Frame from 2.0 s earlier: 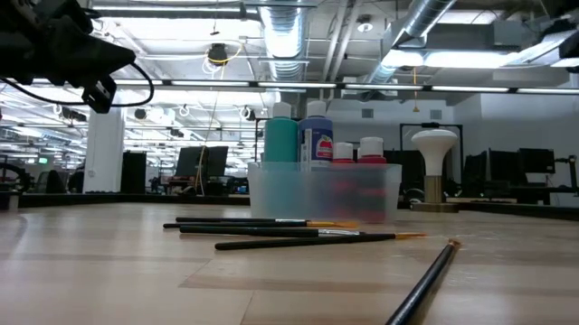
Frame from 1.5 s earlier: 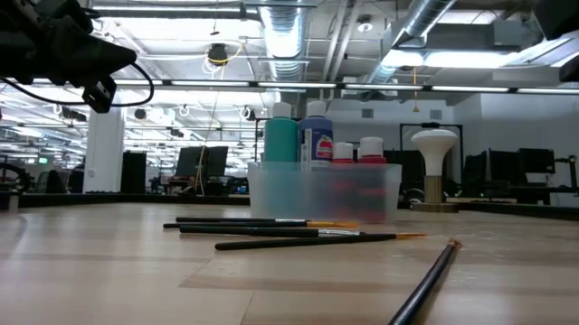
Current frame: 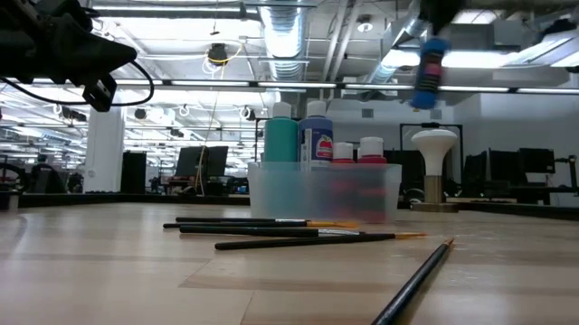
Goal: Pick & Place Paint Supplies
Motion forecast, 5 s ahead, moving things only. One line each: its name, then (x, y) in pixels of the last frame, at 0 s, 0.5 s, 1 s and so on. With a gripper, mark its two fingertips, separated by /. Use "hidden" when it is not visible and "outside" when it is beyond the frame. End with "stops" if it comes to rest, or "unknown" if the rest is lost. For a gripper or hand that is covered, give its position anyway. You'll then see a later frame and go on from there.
small blue paint bottle: (431, 67) (360, 86) (334, 107) (345, 137) (346, 145) (347, 158) (348, 168) (350, 175) stops
robot's right gripper: (435, 39)/(432, 48) (341, 49)/(343, 56) (335, 81)/(337, 86) (343, 114)/(346, 117) (339, 118)/(347, 121) (345, 139)/(353, 141) (338, 139)/(347, 141) (344, 156)/(353, 157) (340, 149)/(354, 153) (431, 33)/(433, 54) outside

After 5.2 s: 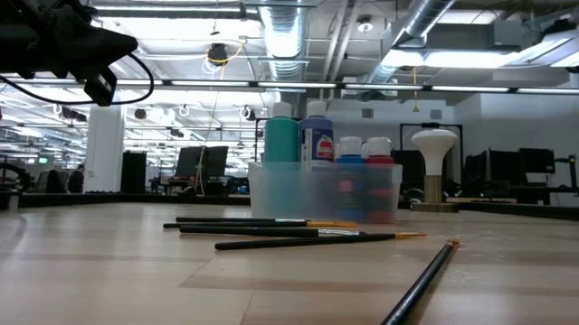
small green paint bottle: hidden hidden hidden hidden (566, 137) (448, 114) (330, 91) (312, 117) (309, 137) (312, 147) (314, 163)
robot's right gripper: outside outside outside outside outside/(575, 110) (418, 42)/(419, 51) (314, 45)/(320, 54) (300, 102)/(309, 105) (300, 115)/(312, 117) (312, 133)/(325, 133) (310, 159)/(322, 159)

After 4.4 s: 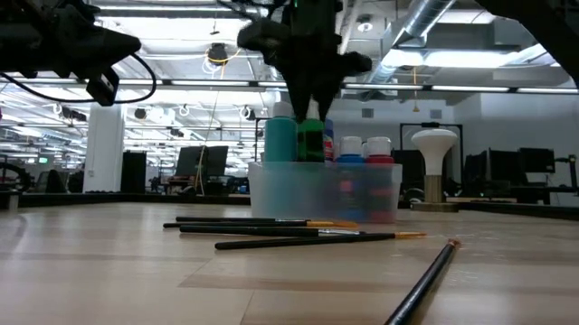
small green paint bottle: (311, 144) (313, 160) (315, 176) stops
robot's right gripper: (304, 124)/(317, 125) (309, 155)/(321, 155) (304, 160)/(329, 159) (344, 45)/(361, 63) outside outside outside outside outside outside/(508, 14) (286, 9)/(297, 23)

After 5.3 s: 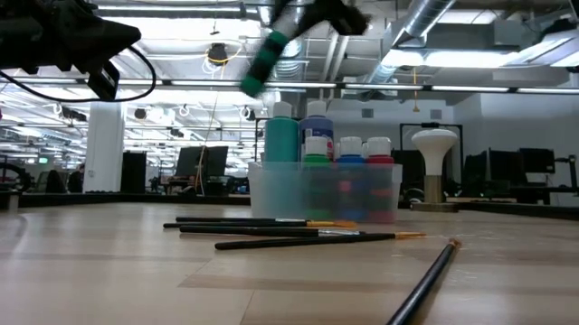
small teal paint bottle: (267, 59) (260, 94) (276, 131) (283, 149) (282, 164) (281, 178) stops
black fine-tipped paintbrush: (422, 287) (424, 287) (421, 287) (418, 287) (420, 287) (417, 287) (414, 286) (415, 286) (416, 286) (401, 284) (381, 281)
robot's left gripper: (140, 36)/(139, 35) (141, 38)/(141, 37) (145, 49)/(145, 48) (145, 48)/(145, 47) (146, 46)/(145, 45) (146, 44)/(145, 43) (146, 43)/(145, 42) (146, 42)/(145, 42) (146, 42)/(146, 41) stops
robot's right gripper: (273, 37)/(286, 49) (259, 69)/(273, 77) (277, 104)/(290, 108) (275, 127)/(288, 129) (273, 139)/(287, 141) (271, 156)/(287, 157) (260, 141)/(282, 144) (304, 40)/(322, 57) outside outside/(491, 167) (497, 210)/(434, 204)

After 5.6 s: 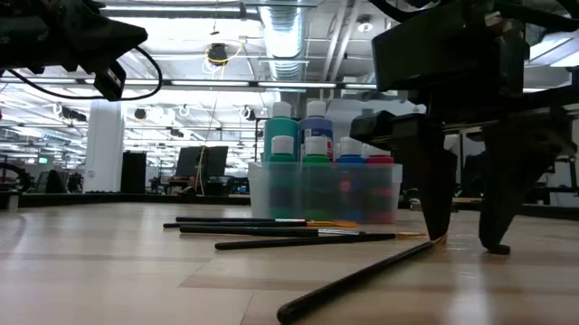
black fine-tipped paintbrush: (358, 277) (395, 213) (432, 148) (291, 36) (336, 47) (342, 60) (328, 60) (331, 61) (330, 63) (327, 61) (325, 38)
robot's right gripper: (494, 260)/(447, 250) (446, 251)/(445, 251) (438, 176)/(438, 176) (354, 61)/(354, 61) (343, 68)/(343, 68) (338, 82)/(338, 82) (325, 99)/(325, 99) (324, 104)/(324, 104) (320, 105)/(320, 105) (321, 109)/(317, 105) (310, 99)/(303, 89)

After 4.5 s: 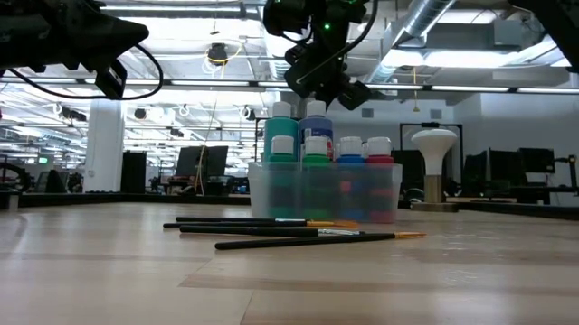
black fine-tipped paintbrush: (327, 61) (325, 38) hidden hidden hidden hidden hidden hidden hidden hidden hidden
black round paintbrush: (319, 241) (319, 241) (319, 241) (319, 241) (319, 241) (318, 240) (315, 239) (366, 248) (415, 256) (445, 258) (440, 248)
black paintbrush with silver ferrule: (273, 232) (273, 232) (273, 232) (273, 232) (273, 232) (271, 232) (268, 232) (256, 228) (246, 226) stops
robot's left gripper: (148, 33)/(147, 32) (148, 32)/(147, 31) (148, 30)/(147, 29) (148, 31)/(147, 30) (149, 29)/(148, 28) (149, 26)/(148, 25) (149, 25)/(148, 24) stops
robot's right gripper: (321, 109)/(317, 105) (310, 99)/(303, 89) (343, 10)/(334, 26) (431, 47)/(395, 67) (460, 206)/(425, 202) (435, 246)/(406, 237) (426, 262)/(423, 260) (441, 217)/(441, 217) (431, 118)/(431, 118) (477, 212)/(438, 208) (515, 251)/(474, 243)

